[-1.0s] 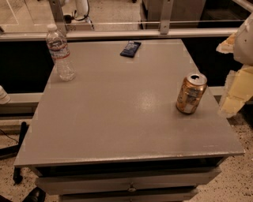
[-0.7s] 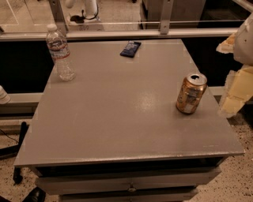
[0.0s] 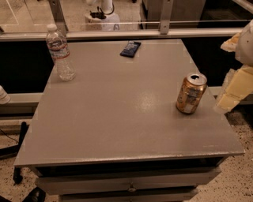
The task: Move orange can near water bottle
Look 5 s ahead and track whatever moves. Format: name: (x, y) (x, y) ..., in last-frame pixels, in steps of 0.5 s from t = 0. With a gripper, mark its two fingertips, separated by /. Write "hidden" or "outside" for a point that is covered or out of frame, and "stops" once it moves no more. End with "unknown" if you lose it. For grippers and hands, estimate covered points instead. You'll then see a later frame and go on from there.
orange can: (191, 94) (191, 94) (191, 94) (191, 94) (191, 94) (190, 94) (187, 93) (174, 73) (170, 66) (157, 68) (123, 73)
robot gripper with yellow fingers: (219, 110)/(222, 47) (211, 102)/(230, 48) (210, 97)/(240, 54) (200, 96)/(228, 63) (190, 95)/(213, 69) (181, 95)/(195, 78) (177, 92)/(186, 79) (164, 72)/(173, 59) (160, 65)/(169, 53) (147, 66)/(156, 54) (112, 73)/(121, 59)

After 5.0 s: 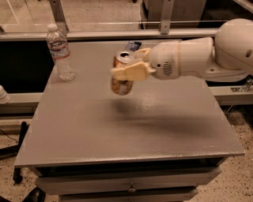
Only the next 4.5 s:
orange can: (123, 73) (97, 70) (70, 68) (71, 63) (78, 63) (79, 64) (79, 66) (81, 67) (83, 69) (83, 69)
robot gripper with yellow fingers: (112, 73)/(121, 59) (85, 71)/(94, 57) (59, 69)/(66, 56) (59, 64)/(66, 51) (67, 64)/(74, 51) (68, 65)/(75, 52) (69, 66)/(75, 54) (68, 70)/(78, 53) (66, 78)/(85, 47) (67, 80)/(87, 47)

